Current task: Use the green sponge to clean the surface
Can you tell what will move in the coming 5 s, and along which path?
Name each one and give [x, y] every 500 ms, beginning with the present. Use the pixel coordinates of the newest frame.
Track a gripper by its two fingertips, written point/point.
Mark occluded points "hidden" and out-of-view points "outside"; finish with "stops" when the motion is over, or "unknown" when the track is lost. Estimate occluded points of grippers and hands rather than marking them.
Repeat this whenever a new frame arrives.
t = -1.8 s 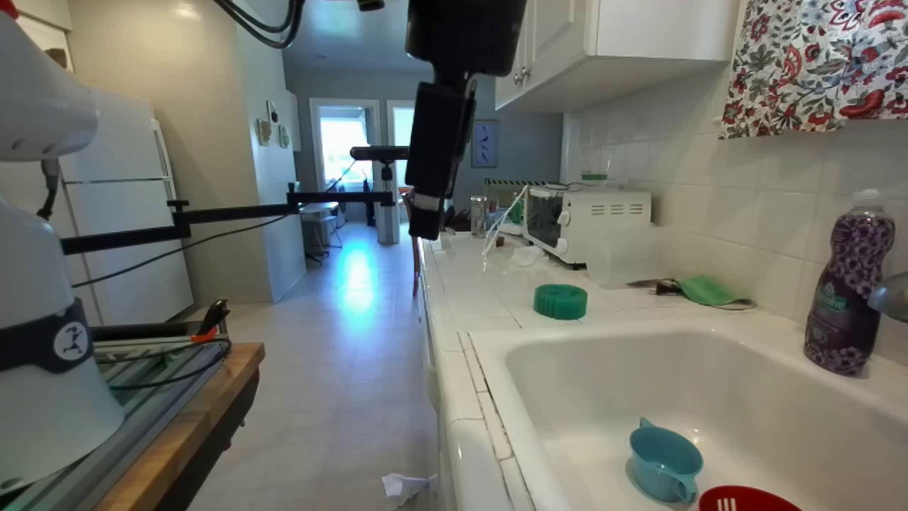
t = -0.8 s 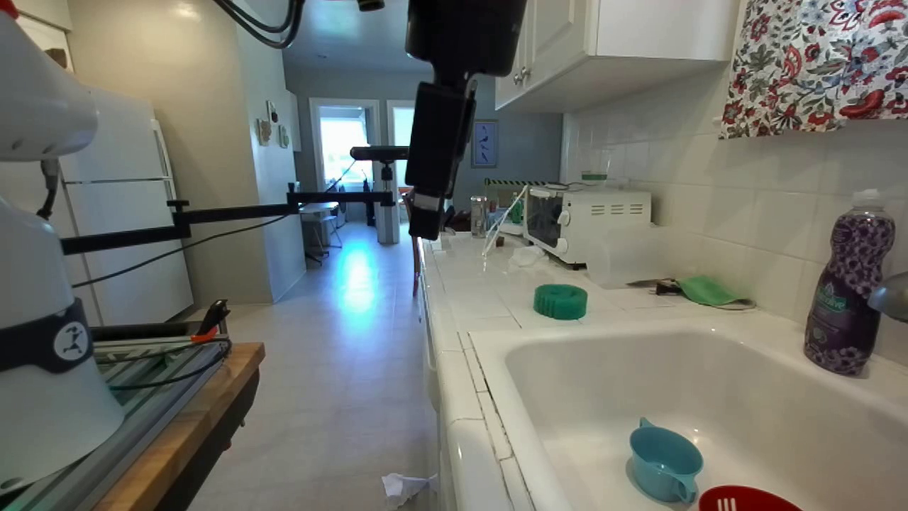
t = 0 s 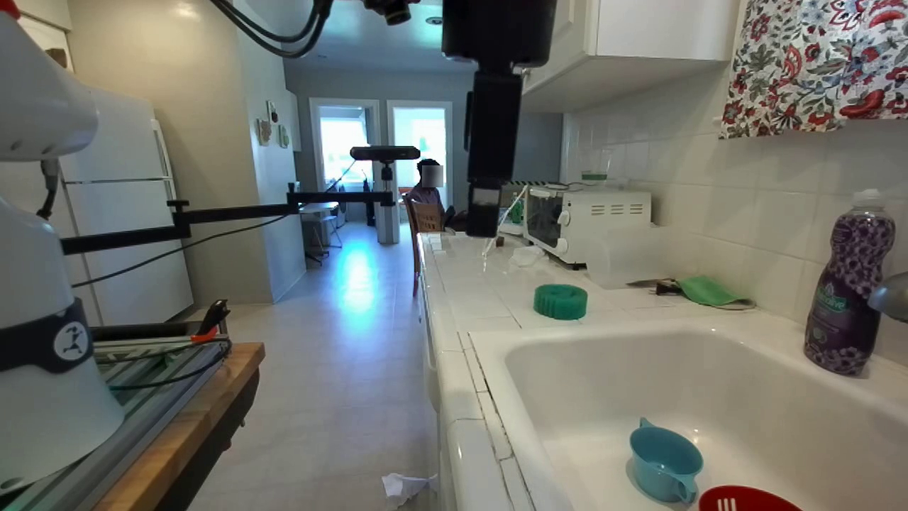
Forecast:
gripper: [481, 237]/[479, 205] [573, 224]/[539, 202] [612, 225]/[563, 212] [613, 231]/[562, 220] [616, 230]/[565, 220] [663, 231]/[599, 223] [638, 248]/[581, 238] [635, 265]/[581, 253] [633, 268]/[580, 256] [627, 269]/[577, 254] [608, 297]/[563, 275]

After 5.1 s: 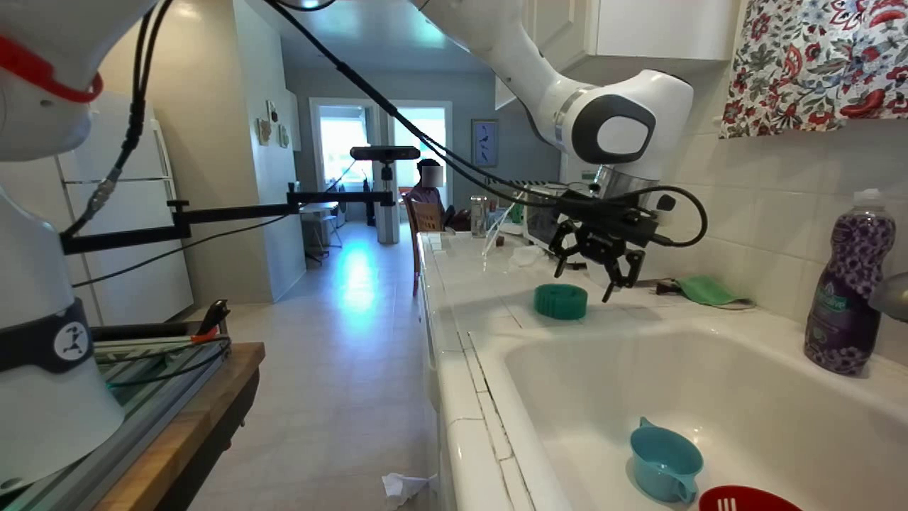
green round sponge: [560, 301] [560, 301] [564, 302] [568, 303] [568, 304] [556, 302] [515, 291] [521, 295] [551, 304] [534, 299] [501, 290]
gripper: [605, 301]/[561, 279] [592, 308]/[550, 286] [583, 304]/[559, 292] [581, 303]/[568, 296] [598, 312]/[588, 307] [572, 304]/[565, 300] [531, 291]/[525, 288] [530, 293]/[523, 290] [576, 308]/[569, 304] [553, 298]/[546, 295] [514, 288]/[507, 286]

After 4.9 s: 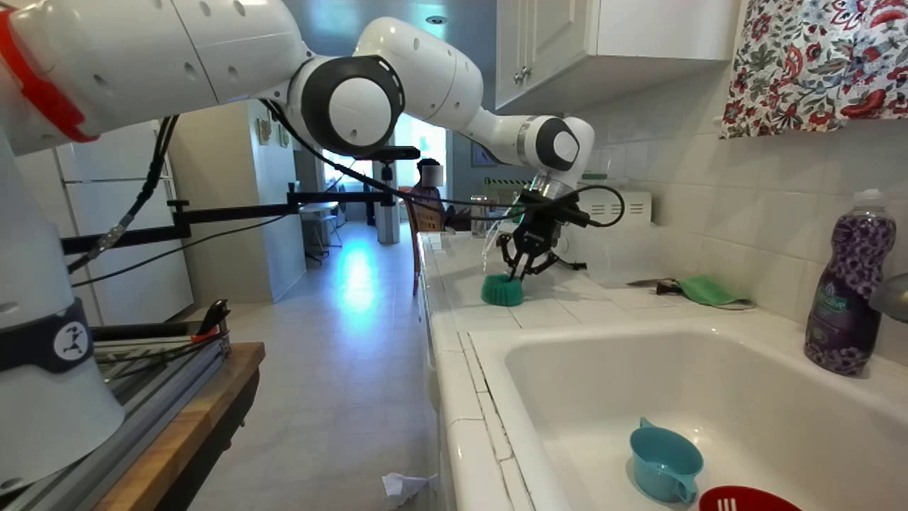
green round sponge: [502, 290] [490, 292] [543, 307] [565, 303] [570, 284] [554, 285] [537, 287] [504, 280] [477, 278] [517, 285] [542, 287]
gripper: [517, 289]/[511, 286] [501, 287]/[494, 285] [558, 301]/[551, 299] [582, 301]/[574, 298] [585, 283]/[578, 280] [583, 288]/[576, 285] [555, 288]/[549, 284] [517, 279]/[512, 276] [487, 278]/[482, 275] [530, 287]/[524, 284] [567, 291]/[561, 288]

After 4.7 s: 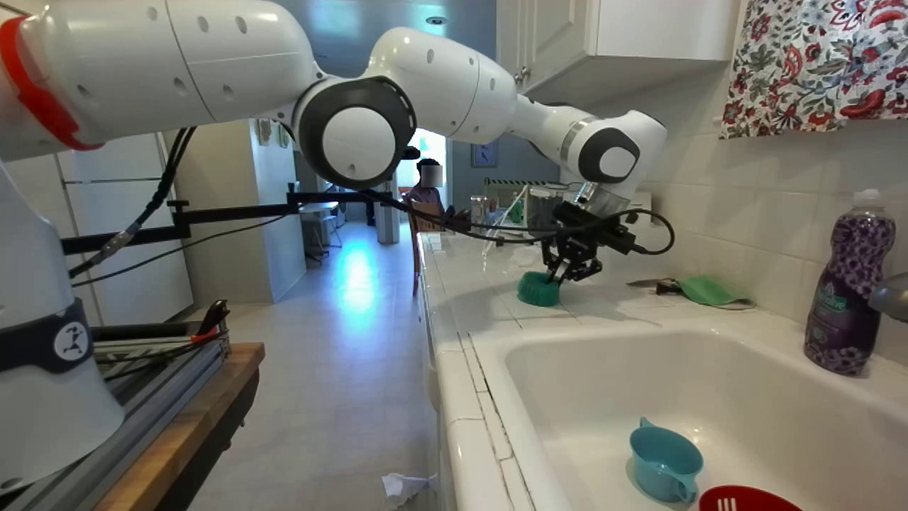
green round sponge: [539, 288] [541, 285] [505, 277] [533, 283] [543, 285] [527, 281] [514, 278] [525, 281] [567, 289] [566, 294] [565, 300]
gripper: [555, 291]/[549, 288] [556, 286]/[550, 283] [519, 277]/[513, 274] [541, 283]/[535, 280] [578, 292]/[572, 288] [561, 285]/[556, 282] [522, 277]/[516, 275] [539, 283]/[533, 280] [587, 291]/[580, 288] [593, 295]/[586, 292] [594, 293]/[579, 289]

